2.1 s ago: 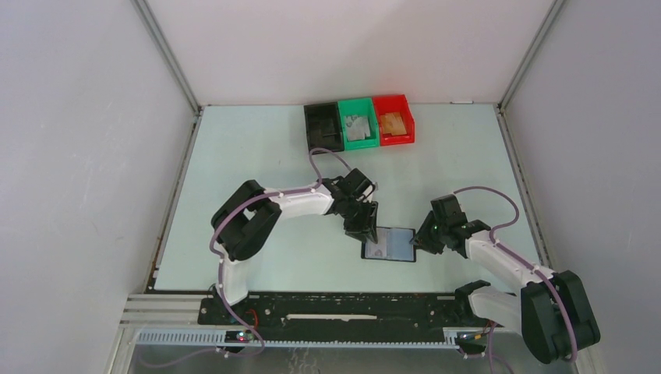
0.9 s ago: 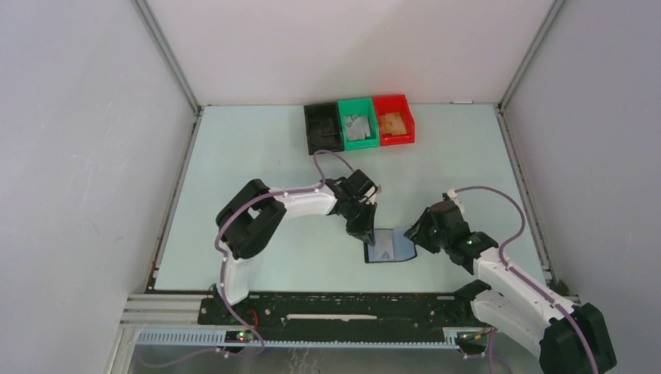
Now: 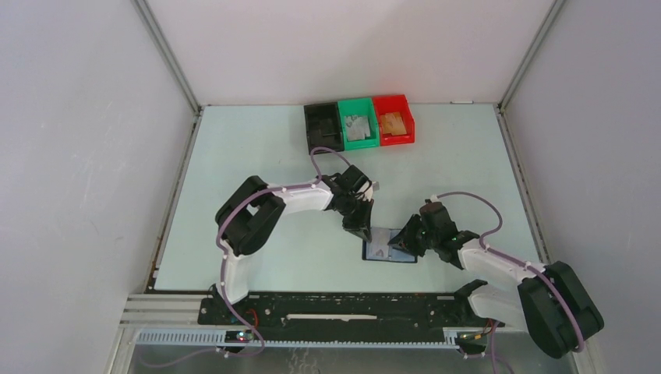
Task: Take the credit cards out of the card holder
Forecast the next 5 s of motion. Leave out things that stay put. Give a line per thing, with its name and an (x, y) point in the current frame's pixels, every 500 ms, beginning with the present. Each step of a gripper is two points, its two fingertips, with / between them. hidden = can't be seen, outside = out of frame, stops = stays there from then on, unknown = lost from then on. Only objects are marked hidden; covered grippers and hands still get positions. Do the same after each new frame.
robot's left gripper: (370, 240)/(370, 240) (371, 241)/(371, 241) (372, 242)/(372, 242) (372, 241)/(372, 241) (374, 238)/(379, 239) (373, 243)/(379, 243) (378, 244)/(383, 244) (391, 238)/(396, 239) (406, 237)/(409, 237) (382, 231)/(388, 231) (376, 242)/(382, 242)
robot's right gripper: (389, 242)/(393, 245) (389, 242)/(389, 242) (394, 244)/(396, 245) (412, 242)/(414, 244) (412, 240)/(414, 242) (413, 240)/(415, 242) (413, 241)/(414, 242) (412, 241)/(414, 242) (425, 238)/(428, 241) (414, 244)/(417, 246) (411, 242)/(414, 245)

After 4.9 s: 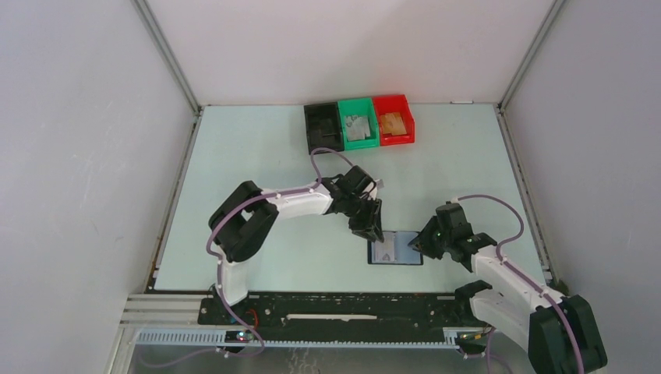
silver credit card with black stripe: (385, 247) (386, 247) (387, 247) (393, 247) (400, 248) stops
robot's left gripper: (376, 240)/(382, 240) (374, 245)/(381, 245) (378, 244)/(384, 244) (385, 245)/(391, 245) (398, 240)/(403, 240) stops

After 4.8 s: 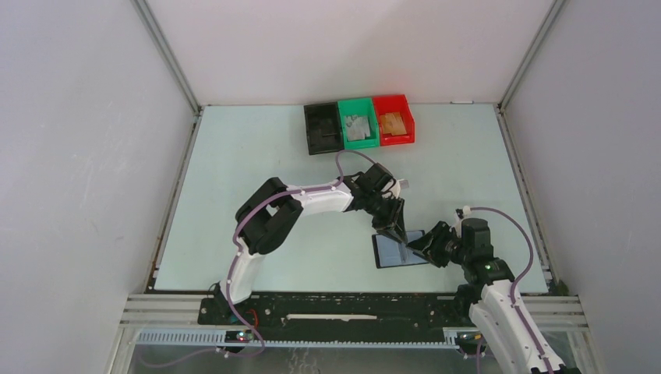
black card holder: (401, 249) (401, 249) (401, 249) (404, 248) (408, 249) (411, 248) (412, 248) stops
silver credit card with black stripe: (404, 248) (405, 248) (406, 248) hidden hidden hidden hidden hidden hidden (426, 246) (426, 246)
robot's right gripper: (408, 245)/(414, 251) (408, 246)/(414, 251) (407, 246)/(413, 252) (401, 253)/(409, 258) (403, 252)/(413, 258) (406, 251)/(417, 258) (407, 251)/(417, 258) (407, 251)/(417, 258) (415, 247)/(424, 255) (435, 251)/(442, 260) (437, 243)/(442, 249)

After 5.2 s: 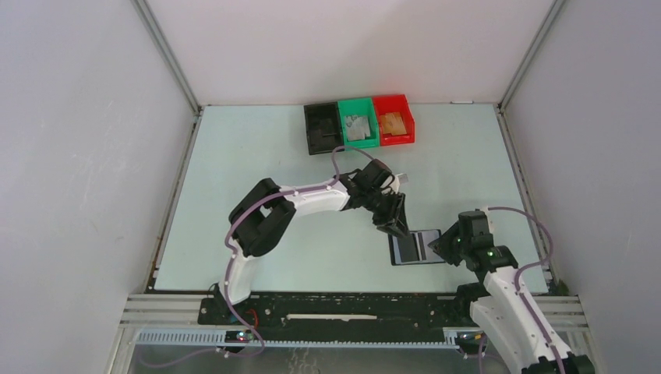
silver credit card with black stripe: (426, 246) (426, 246) (426, 246) (426, 246) (423, 245) (422, 245) (414, 246) (406, 243) (399, 233) (392, 226) (390, 231)
robot's left gripper: (404, 237)/(410, 237) (418, 240)/(424, 239) (419, 242)/(426, 239) (417, 243)/(423, 241) (414, 245)/(416, 244) (415, 244)/(415, 244) (407, 243)/(407, 243) (399, 239)/(399, 239) (392, 230)/(392, 230) (384, 226)/(384, 226) (383, 229)/(383, 229)
robot's right gripper: (431, 244)/(435, 249) (438, 239)/(442, 243) (434, 236)/(438, 240) (434, 239)/(438, 243) (430, 238)/(433, 242) (429, 238)/(432, 242) (428, 238)/(431, 242) (427, 234)/(433, 243) (408, 231)/(417, 240) (400, 228)/(403, 232) (394, 233)/(394, 234)

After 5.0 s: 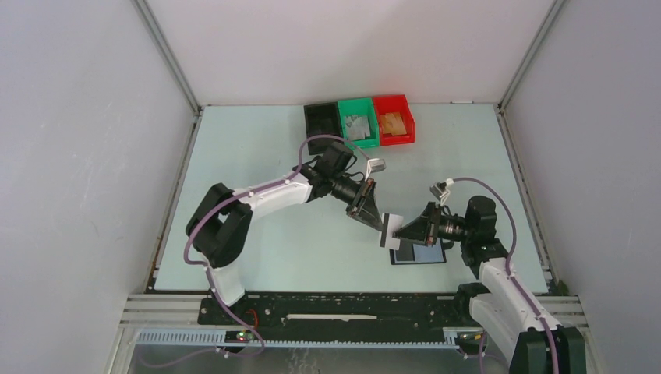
silver credit card with black stripe: (390, 231) (391, 228) (391, 223) (368, 179) (345, 120) (349, 119) (356, 117) (354, 131) (352, 134) (352, 140) (353, 141)
robot's left gripper: (383, 229)/(383, 229) (384, 224)/(387, 223) (389, 222)/(389, 222) (367, 158)/(367, 158) (344, 126)/(344, 126) (349, 118)/(349, 118) (358, 117)/(358, 117) (353, 128)/(353, 128) (350, 136)/(350, 136) stops
robot's right gripper: (393, 233)/(394, 234) (392, 230)/(392, 230) (392, 225)/(392, 225) (409, 210)/(419, 220) (414, 221)/(427, 233) (411, 212)/(427, 222) (417, 195)/(434, 205) (413, 127)/(430, 136) (402, 115)/(419, 121) (407, 120)/(414, 122) (406, 123)/(410, 124)

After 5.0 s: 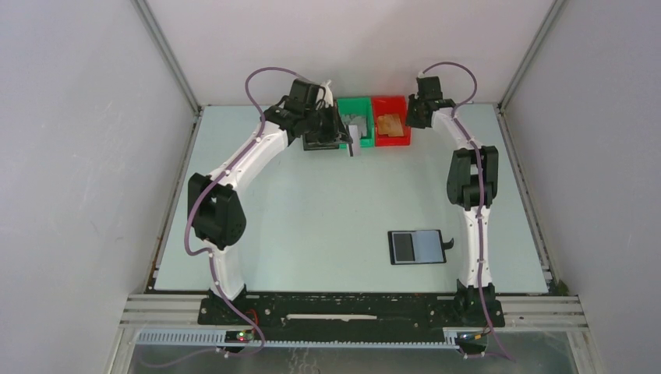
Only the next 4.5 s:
silver credit card with black stripe: (353, 141) (349, 145) (343, 153) (340, 157) (340, 165) stops
black bin: (320, 125) (319, 133) (314, 154) (306, 166) stops
green bin: (355, 123) (355, 134) (351, 151) (343, 162) stops
red bin: (390, 121) (392, 136) (388, 150) (381, 158) stops
robot's left gripper: (351, 141)/(351, 141) (348, 144)/(348, 144) (341, 154)/(341, 154) (338, 154)/(338, 154) (336, 158)/(336, 158) (332, 162)/(332, 162) (337, 165)/(343, 165) (356, 159)/(363, 160) (369, 235)/(375, 237) (382, 241)/(386, 241)
robot's right gripper: (406, 124)/(410, 124) (407, 140)/(410, 141) (404, 154)/(408, 154) (390, 160)/(409, 159) (400, 173)/(420, 175) (403, 183)/(424, 185) (403, 192)/(424, 195) (414, 210)/(432, 215) (411, 244)/(418, 247) (405, 249)/(410, 251)

